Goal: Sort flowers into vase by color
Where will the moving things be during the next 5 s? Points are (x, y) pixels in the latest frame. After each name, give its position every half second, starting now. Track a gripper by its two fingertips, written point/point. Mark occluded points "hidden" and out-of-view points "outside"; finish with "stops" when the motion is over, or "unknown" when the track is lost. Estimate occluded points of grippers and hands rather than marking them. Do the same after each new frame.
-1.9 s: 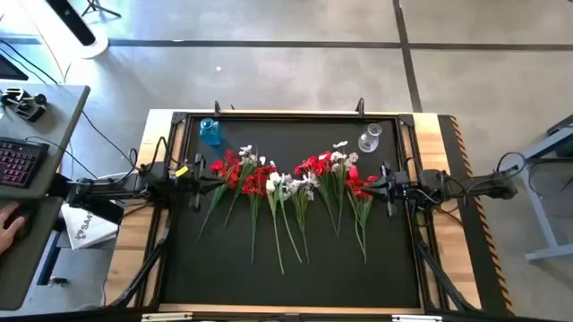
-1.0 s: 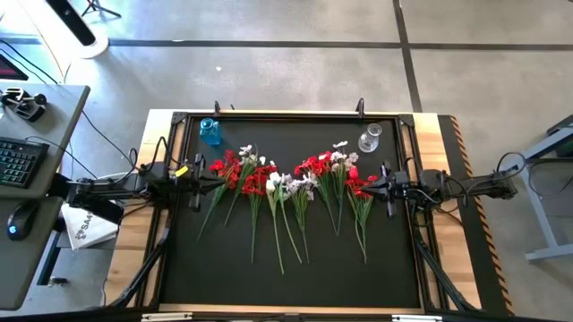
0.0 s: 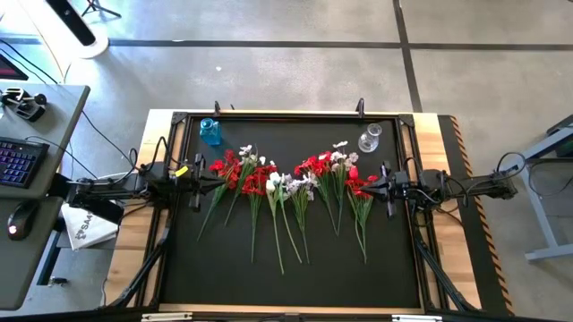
white flower bunch: (340, 175) (340, 175) (340, 175) (340, 175) (340, 175) (340, 175) (340, 175) (340, 173) (337, 170) (342, 150) (367, 108)
right gripper: (361, 188)/(361, 191) (361, 188)/(361, 191) (361, 186)/(361, 189) (365, 177)/(365, 181) (367, 167)/(365, 171) (343, 177)/(340, 186) (325, 183)/(323, 197) (335, 181)/(340, 190) (341, 183)/(341, 187) (345, 174)/(346, 177) (362, 130)/(361, 132)

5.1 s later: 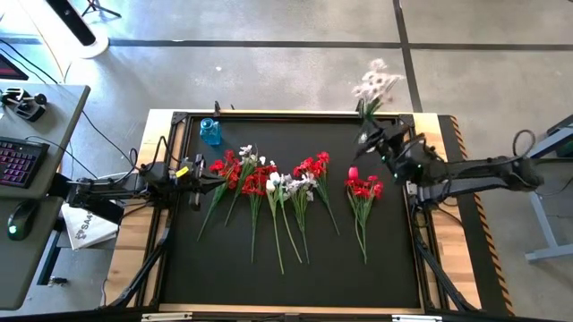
white flower bunch: (372, 100) (385, 83) (388, 85) (382, 93) (377, 99) stops
left gripper: (227, 180)/(227, 182) (227, 180)/(227, 182) (227, 180)/(227, 182) (227, 180)/(227, 182) (227, 180)/(227, 182) (226, 179)/(226, 183) (224, 176)/(223, 184) (220, 176)/(222, 188) (213, 188)/(224, 198) (211, 191)/(227, 199) (217, 188)/(220, 190)
right gripper: (365, 121)/(364, 123) (382, 105)/(380, 107) (384, 108)/(381, 111) (379, 115)/(375, 119) (372, 125)/(365, 135) (357, 154)/(353, 171) (335, 174)/(330, 194) (317, 188)/(311, 210) (315, 182)/(310, 202) stops

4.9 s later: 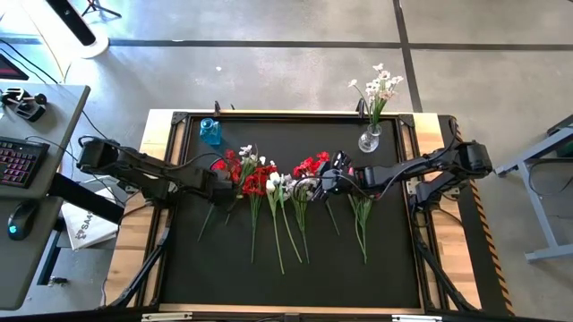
red flower bunch: (223, 182) (226, 152) (201, 95) (192, 91) (192, 93) (194, 98) (192, 99) stops
left gripper: (216, 193)/(219, 195) (219, 167)/(222, 170) (208, 117)/(210, 120) (202, 113)/(205, 115) (201, 114)/(204, 117) (199, 116)/(206, 122) (191, 115)/(204, 126) (192, 122)/(203, 136) (213, 152)/(222, 166) (227, 181)/(239, 192) (230, 186)/(243, 196)
right gripper: (313, 181)/(309, 201) (312, 186)/(309, 204) (312, 185)/(310, 202) (311, 185)/(309, 202) (311, 185)/(309, 202) (311, 185)/(309, 202) (311, 185)/(309, 202) (311, 188)/(309, 204) (319, 192)/(316, 208) stops

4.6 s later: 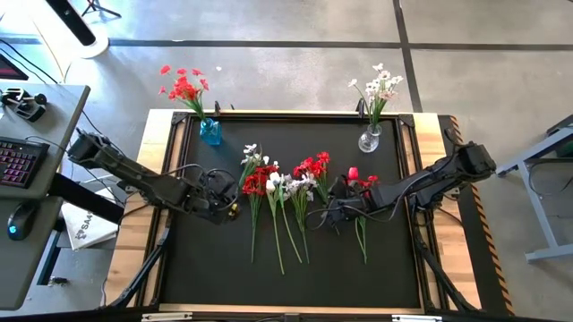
white flower bunch: (247, 173) (247, 173) (247, 173) (247, 173) (247, 173) (247, 173) (253, 171) (263, 168) (273, 165) (282, 185) (288, 191)
left gripper: (229, 186)/(242, 197) (230, 186)/(243, 196) (231, 187)/(244, 196) (232, 187)/(244, 195) (233, 189)/(242, 194) (235, 190)/(240, 193) (239, 188)/(242, 190) (245, 184)/(247, 187) (251, 181)/(252, 183) (260, 191)/(261, 194) (267, 193)/(268, 196)
right gripper: (321, 194)/(319, 210) (320, 194)/(318, 210) (319, 193)/(317, 210) (320, 193)/(317, 210) (323, 194)/(320, 209) (326, 195)/(322, 209) (319, 194)/(315, 208) (305, 193)/(302, 207) (291, 191)/(288, 207) (297, 188)/(295, 203) (297, 186)/(295, 203)

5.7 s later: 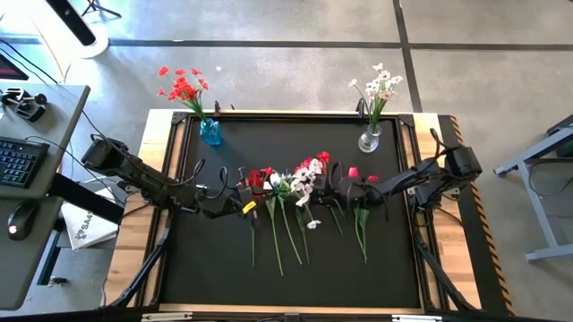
white flower bunch: (289, 186) (291, 181) (345, 153) (390, 125) (384, 111) (378, 110) (379, 111) stops
left gripper: (269, 191)/(269, 193) (269, 184)/(273, 198) (264, 184)/(272, 197) (259, 183)/(271, 197) (259, 183)/(271, 197) (259, 183)/(271, 197) (259, 183)/(271, 197) (255, 184)/(267, 197) (236, 191)/(250, 203) (229, 204)/(245, 212) (240, 207)/(258, 211)
right gripper: (289, 184)/(288, 200) (284, 186)/(284, 190) (334, 165)/(333, 168) (377, 143)/(375, 146) (375, 130)/(374, 132) (373, 125)/(372, 130) (374, 122)/(375, 130) (372, 135)/(373, 149) (333, 179)/(331, 191) (318, 188)/(316, 202) (315, 189)/(313, 203)

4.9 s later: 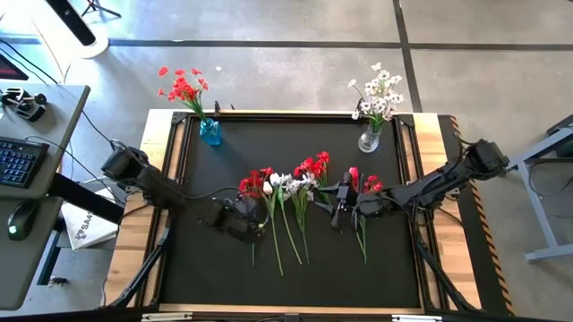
red flower bunch: (253, 201) (243, 200) (233, 198) (232, 197) (232, 187) (231, 163) (216, 133) (194, 100) (193, 97) (197, 97) (200, 100)
left gripper: (242, 207)/(261, 211) (234, 206)/(248, 209) (226, 204)/(235, 207) (221, 200)/(235, 206) (223, 196)/(226, 198) (220, 175)/(223, 177) (208, 145)/(210, 147) (196, 121)/(199, 123) (197, 117)/(199, 120) (199, 118)/(202, 120) (201, 120)/(204, 123)

